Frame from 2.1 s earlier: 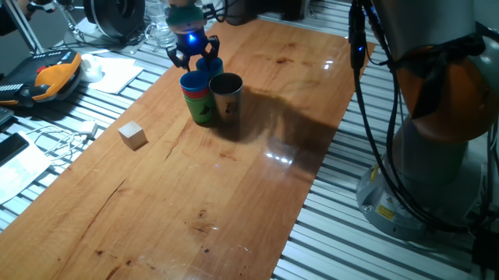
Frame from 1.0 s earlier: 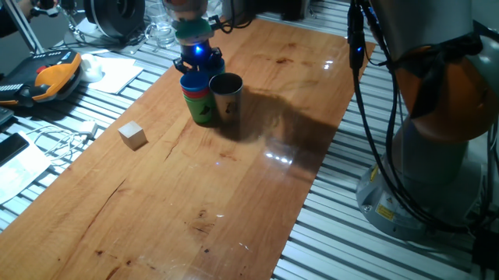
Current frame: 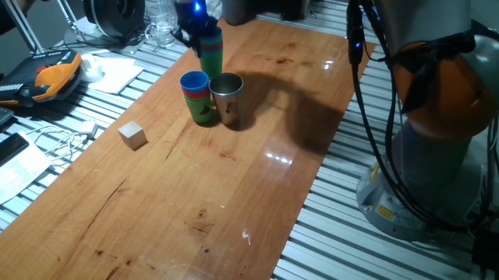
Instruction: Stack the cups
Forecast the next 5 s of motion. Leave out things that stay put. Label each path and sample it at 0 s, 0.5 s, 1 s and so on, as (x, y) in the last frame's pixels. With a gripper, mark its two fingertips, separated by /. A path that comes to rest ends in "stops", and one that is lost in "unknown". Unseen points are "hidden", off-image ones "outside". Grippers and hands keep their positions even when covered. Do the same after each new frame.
plastic cup stack with teal rim: (211, 53) (212, 43) (215, 41) (220, 45) (220, 53) (220, 60) (223, 77) (227, 96) stops
gripper: (198, 56)/(200, 55) (201, 45)/(203, 44) (203, 44)/(205, 44) (207, 47)/(209, 46) (208, 54)/(210, 53) (208, 65)/(210, 64) (204, 68)/(212, 65) (190, 67)/(206, 60) (176, 76)/(193, 70) (169, 84)/(187, 79) (171, 91)/(188, 85)

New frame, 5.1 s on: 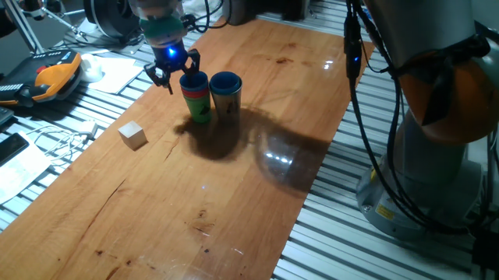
blue, red and green cup stack: (197, 96) (197, 96) (197, 95) (198, 84) (201, 69) (202, 58) (203, 46) (207, 45) (213, 49) (214, 52) (218, 61)
gripper: (172, 92)/(189, 86) (176, 99)/(192, 93) (181, 99)/(189, 95) (180, 85)/(183, 85) (189, 65)/(192, 64) (185, 46)/(188, 46) (187, 40)/(190, 39) (193, 43)/(196, 42) (198, 51)/(200, 50) (202, 57)/(204, 56) (201, 59)/(204, 57)

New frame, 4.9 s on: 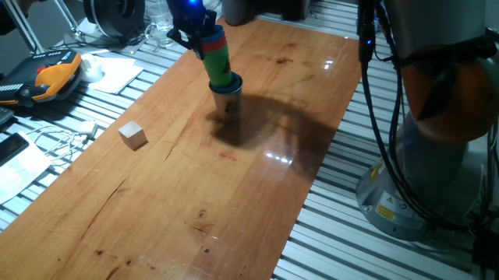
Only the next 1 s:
blue, red and green cup stack: (215, 55) (225, 78) (226, 80)

